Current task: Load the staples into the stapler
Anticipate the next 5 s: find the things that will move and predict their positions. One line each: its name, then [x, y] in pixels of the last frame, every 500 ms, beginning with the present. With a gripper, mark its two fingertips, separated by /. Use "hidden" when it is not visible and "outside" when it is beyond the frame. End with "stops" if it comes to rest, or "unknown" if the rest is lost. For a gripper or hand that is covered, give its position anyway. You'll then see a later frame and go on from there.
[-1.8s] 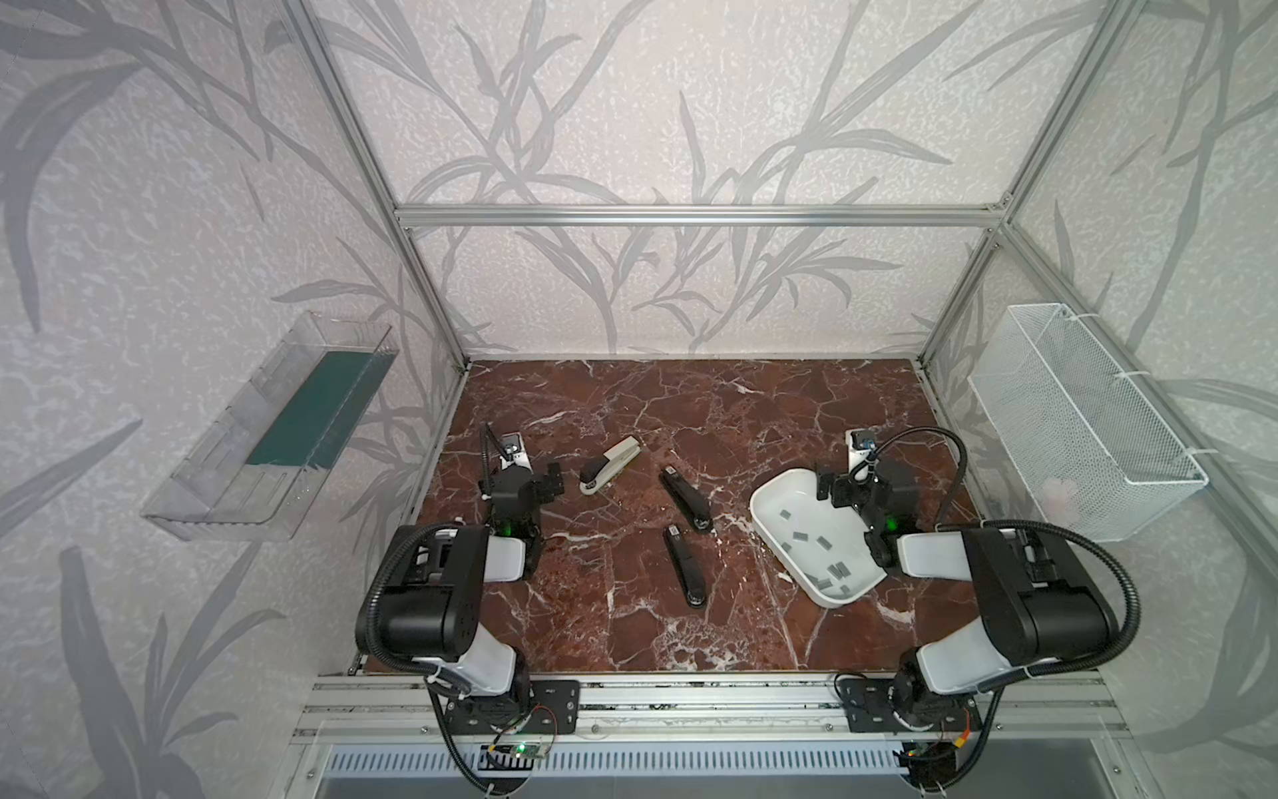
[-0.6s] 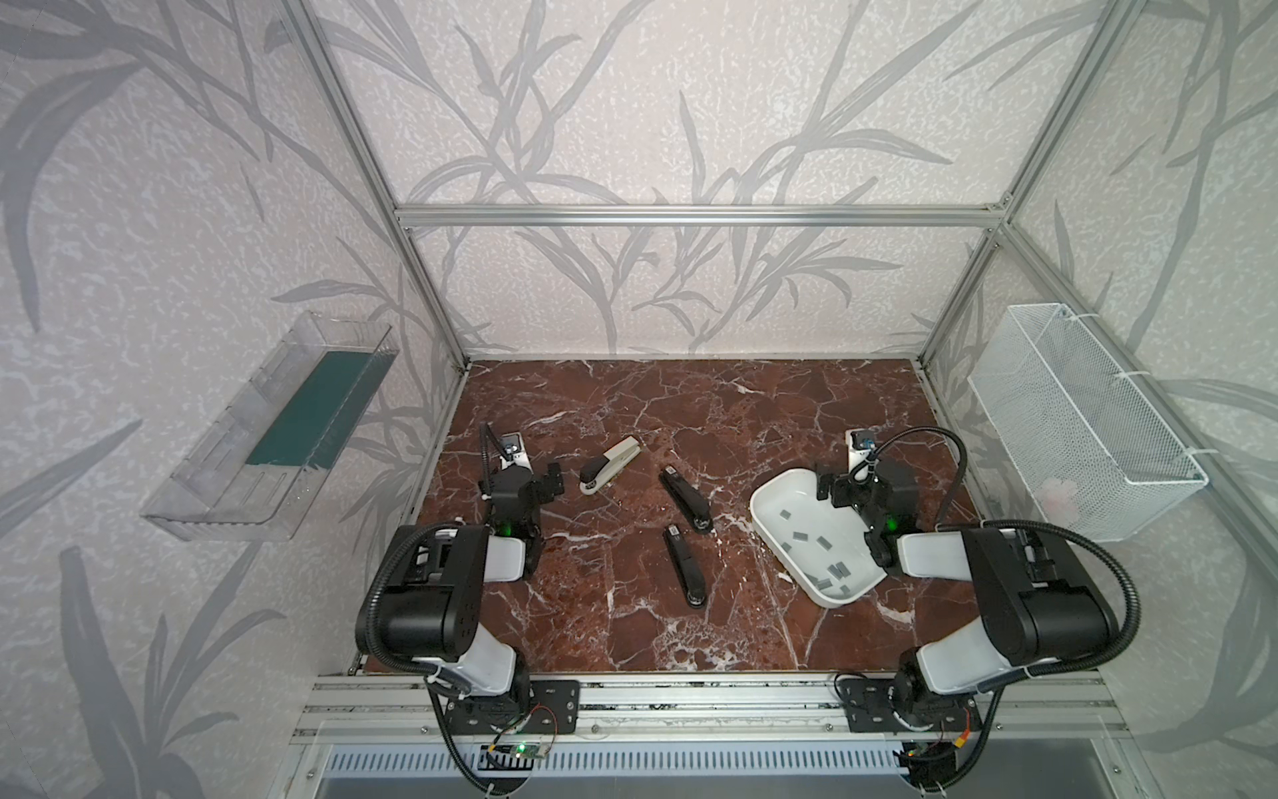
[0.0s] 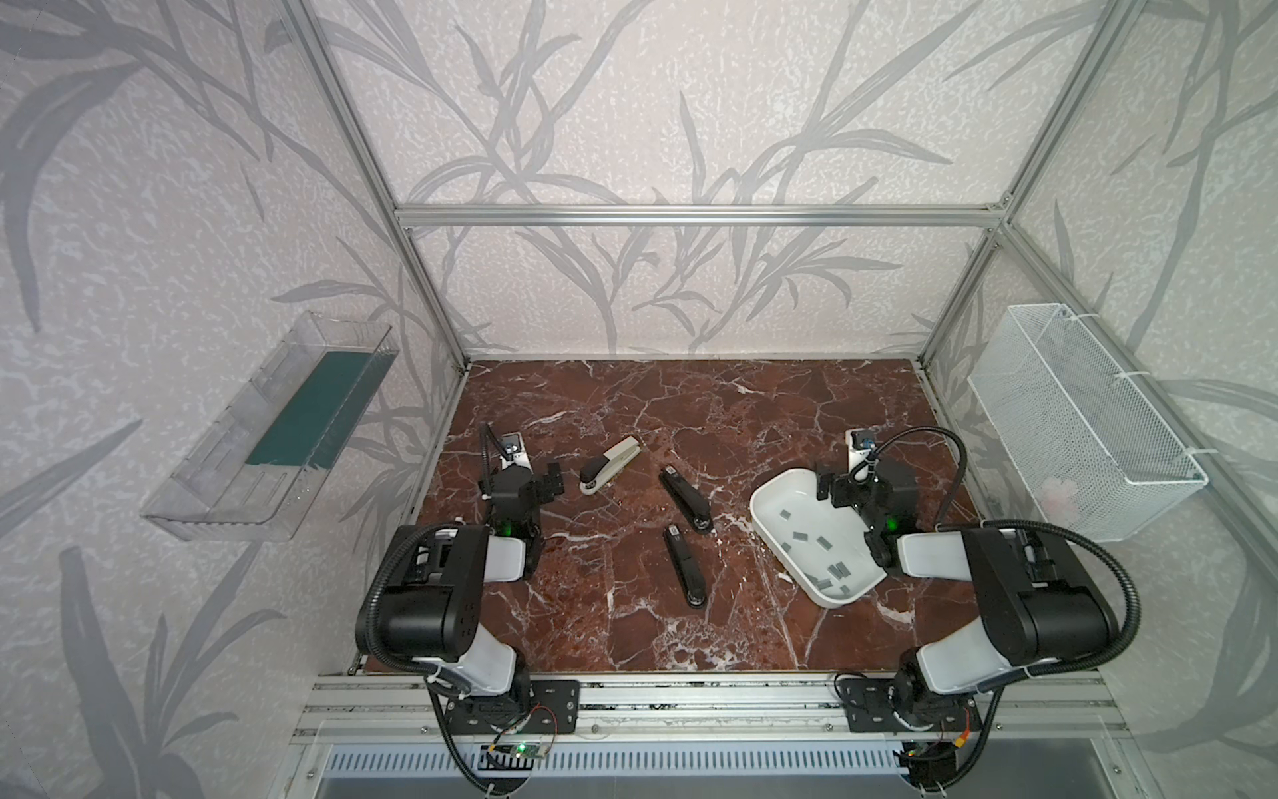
black stapler: [685, 565] [685, 565] [685, 565] [685, 565] [685, 565] [684, 564] [580, 514] hidden hidden [527, 493] [527, 493]
robot's left gripper: [499, 466]/[547, 458] [489, 452]/[542, 442] [501, 425]/[553, 417] [562, 441]/[600, 448] [647, 502]/[658, 531] [665, 547]/[666, 577] [667, 557]/[667, 582] [652, 464]/[656, 494] [629, 469]/[631, 497] [671, 443]/[668, 463] [688, 458]/[684, 477]
robot's right gripper: [814, 464]/[859, 456] [816, 433]/[867, 427] [807, 454]/[846, 453] [696, 588]/[714, 573] [699, 623]/[717, 602] [685, 605]/[704, 585] [682, 595]/[684, 592] [682, 603]/[694, 584] [702, 564]/[718, 550] [721, 553]/[736, 541] [709, 551]/[722, 539]

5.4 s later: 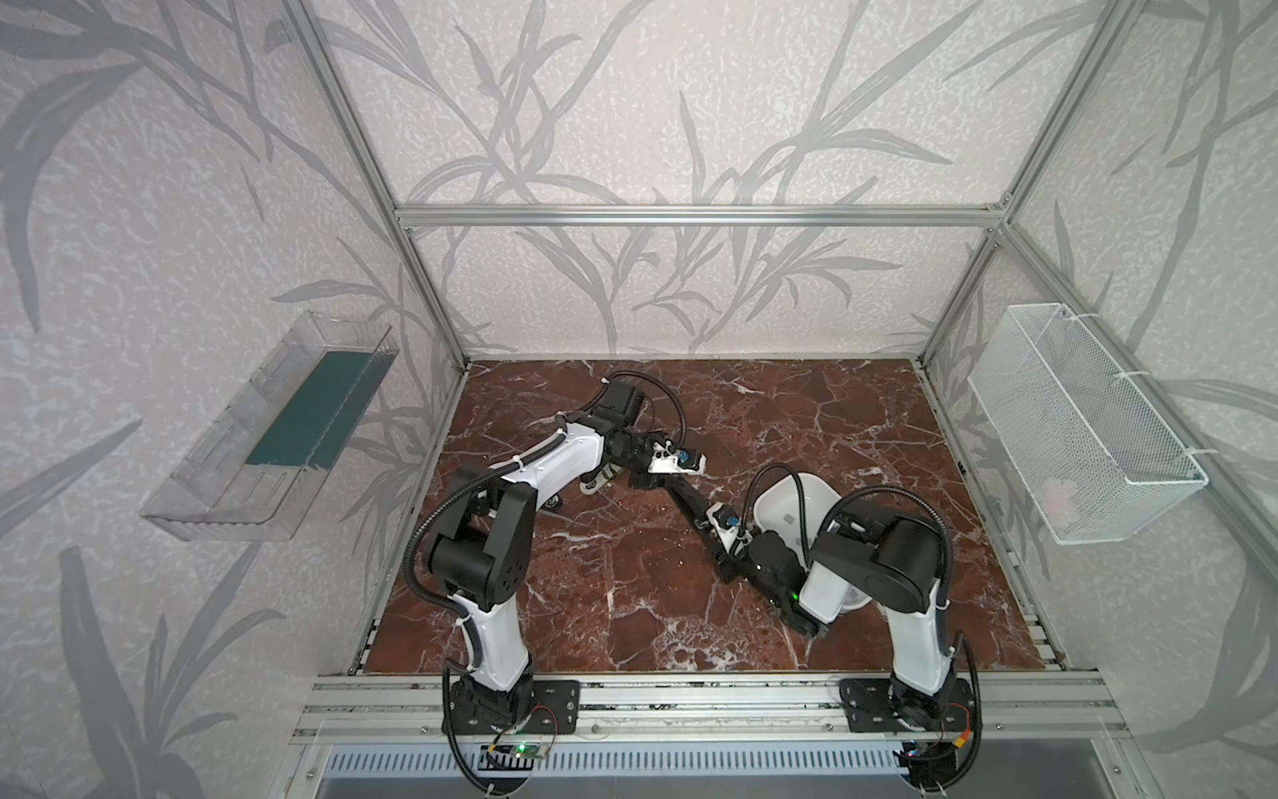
black stapler: [689, 501] [689, 503] [689, 505] [688, 506] [688, 509] [692, 526] [697, 569] [697, 568] [696, 570] [691, 568] [687, 558]
robot's left gripper: [689, 464]/[685, 483] [687, 476]/[684, 493] [688, 476]/[685, 494] [689, 478]/[686, 495] [688, 484]/[685, 501] [685, 507]/[680, 528] [700, 548]/[693, 572] [711, 551]/[704, 574] [717, 557]/[712, 577] [699, 557]/[699, 585] [712, 559]/[715, 584]
robot's right gripper: [700, 534]/[714, 521] [692, 523]/[705, 512] [694, 521]/[703, 514] [688, 514]/[694, 509] [682, 508]/[687, 504] [703, 543]/[707, 538] [705, 582]/[708, 576] stops

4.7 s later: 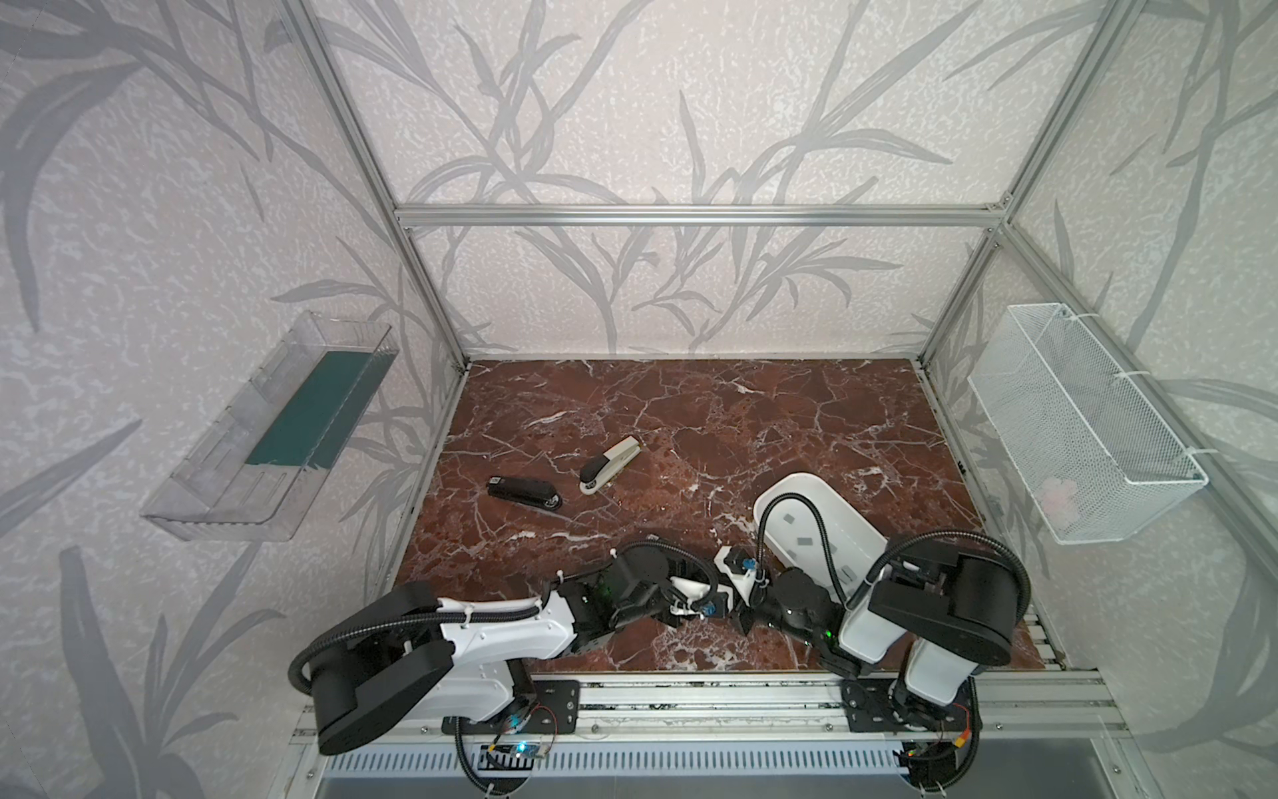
robot's left gripper: [710, 562]/[710, 591] [711, 555]/[715, 579] [693, 546]/[699, 571] [696, 551]/[700, 574] [702, 553]/[706, 575] [700, 548]/[705, 570] [696, 542]/[702, 563] [685, 513]/[696, 532] [671, 496]/[685, 515] [641, 468]/[658, 483] [632, 460]/[650, 473]

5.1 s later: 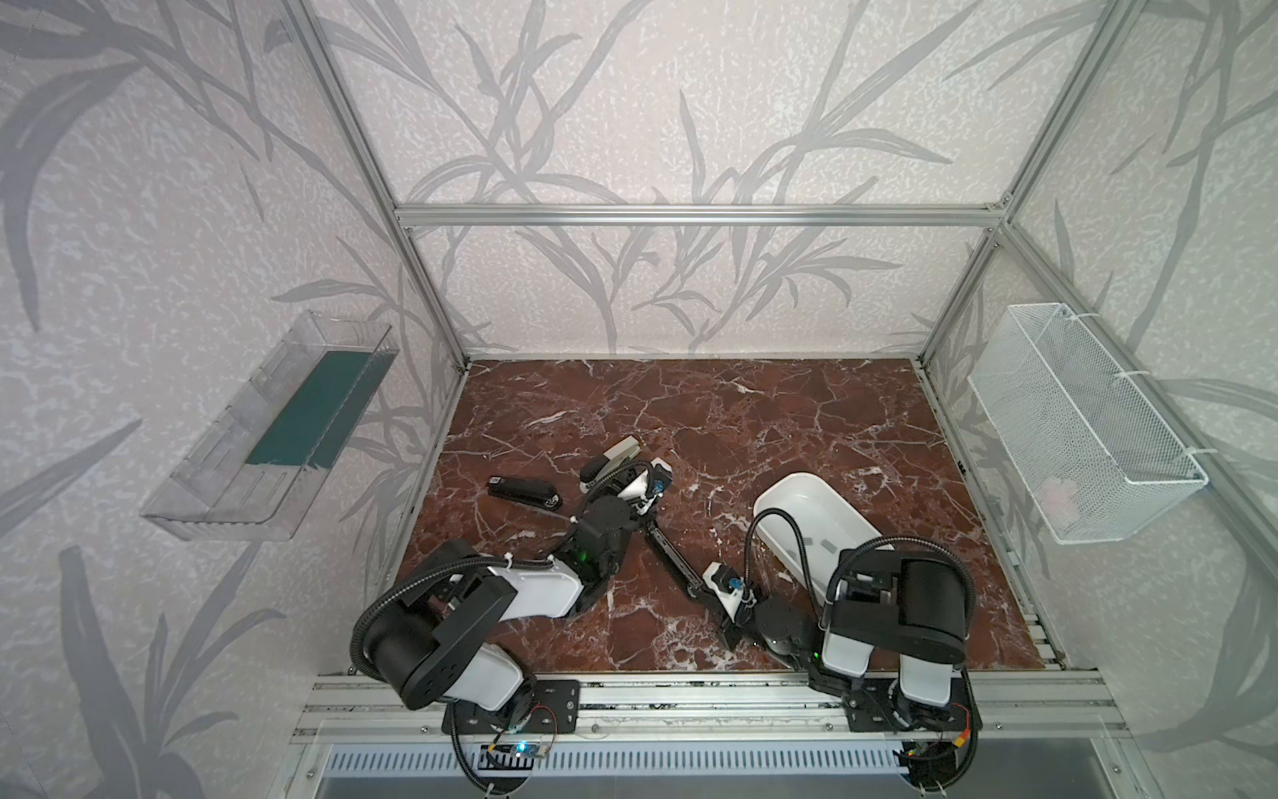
black stapler: [671, 551] [669, 546] [669, 537] [677, 511] [686, 480] stops
beige stapler: [609, 463] [609, 463] [609, 463] [609, 463] [609, 460] [609, 459] [610, 460] [613, 463] [639, 471] stops
robot's left gripper: [629, 459]/[647, 472] [608, 457]/[627, 470] [604, 457]/[623, 471] [597, 427]/[623, 444] [577, 437]/[604, 453] [579, 438]/[611, 451] [581, 471]/[610, 479] [592, 465]/[616, 472] [648, 496]/[666, 501] [636, 461]/[657, 466] [579, 461]/[608, 462]
robot's right gripper: [695, 594]/[699, 589] [701, 579]/[705, 574] [702, 578]/[705, 573] [716, 555]/[720, 551] [714, 527]/[719, 525] [708, 526]/[730, 516] [705, 553]/[728, 537] [697, 572]/[719, 554] [698, 572]/[719, 554] [694, 563]/[717, 544] [640, 512]/[670, 496]

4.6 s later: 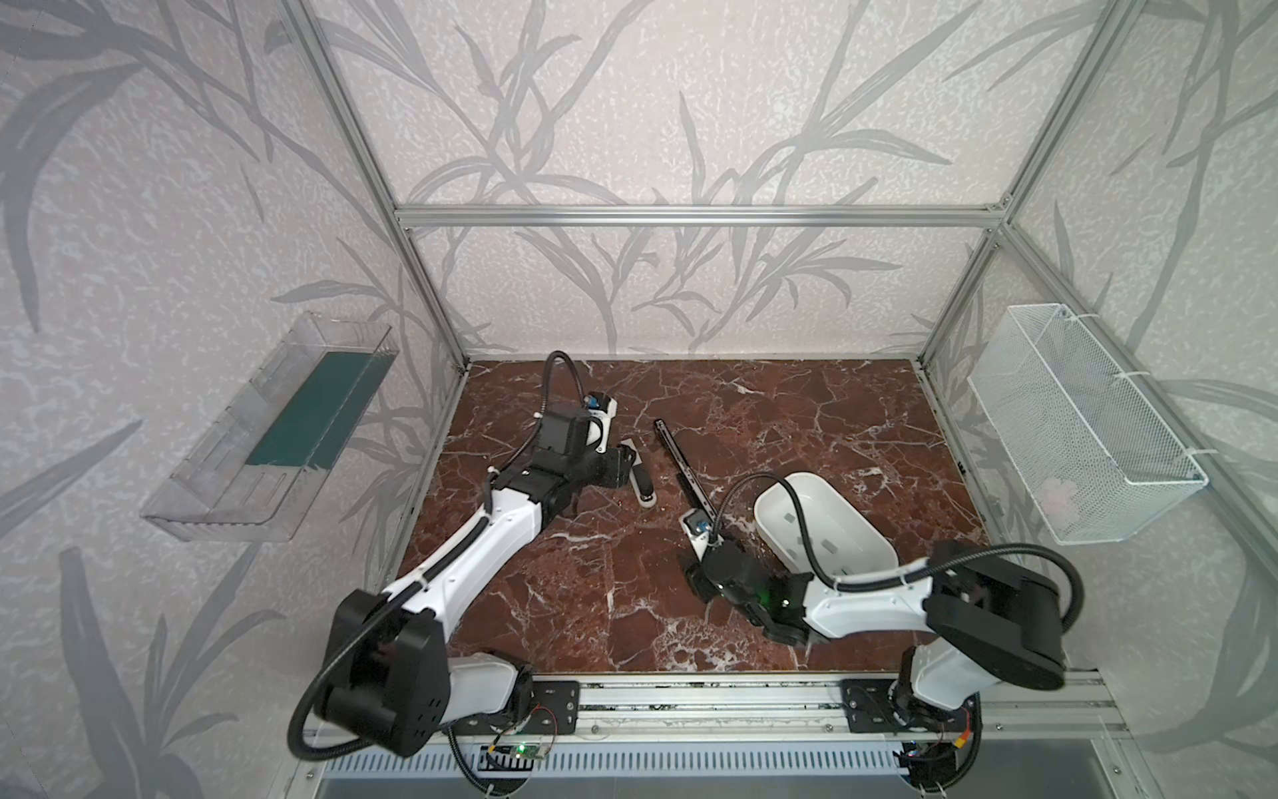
beige stapler: [637, 471] [636, 472] [635, 473] [642, 508] [661, 567] [676, 581] stops
robot's left gripper: [613, 451]/[638, 456] [579, 460]/[607, 461] [579, 458]/[607, 459] [592, 468]/[617, 472] [620, 512]/[639, 528] [666, 550]/[675, 572] [686, 568]/[690, 590] [690, 564]/[693, 585] stops
robot's right gripper: [677, 554]/[701, 535] [637, 507]/[668, 492] [627, 485]/[653, 474] [639, 508]/[649, 501] [680, 588]/[688, 576] [696, 599]/[708, 578] [708, 612]/[718, 592] [703, 608]/[712, 592] [694, 599]/[701, 588] [692, 596]/[696, 588] [677, 593]/[686, 580]

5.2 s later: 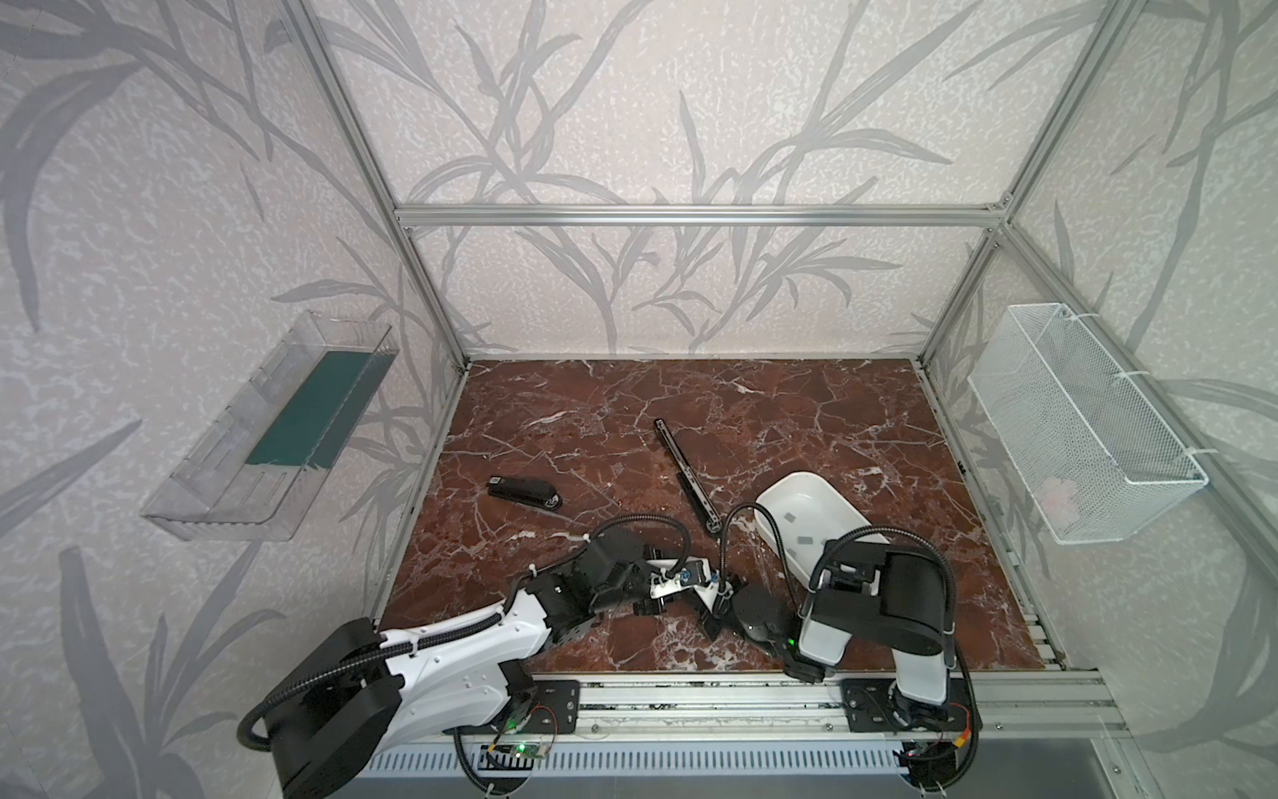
robot's left gripper: [691, 561]/[694, 581] [680, 549]/[685, 570] [662, 555]/[665, 573] [678, 565]/[680, 584] [677, 564]/[681, 589] [682, 569]/[685, 594] [686, 567]/[689, 591] [683, 563]/[687, 585] [680, 565]/[684, 585] [681, 564]/[685, 581] [664, 511]/[673, 525]

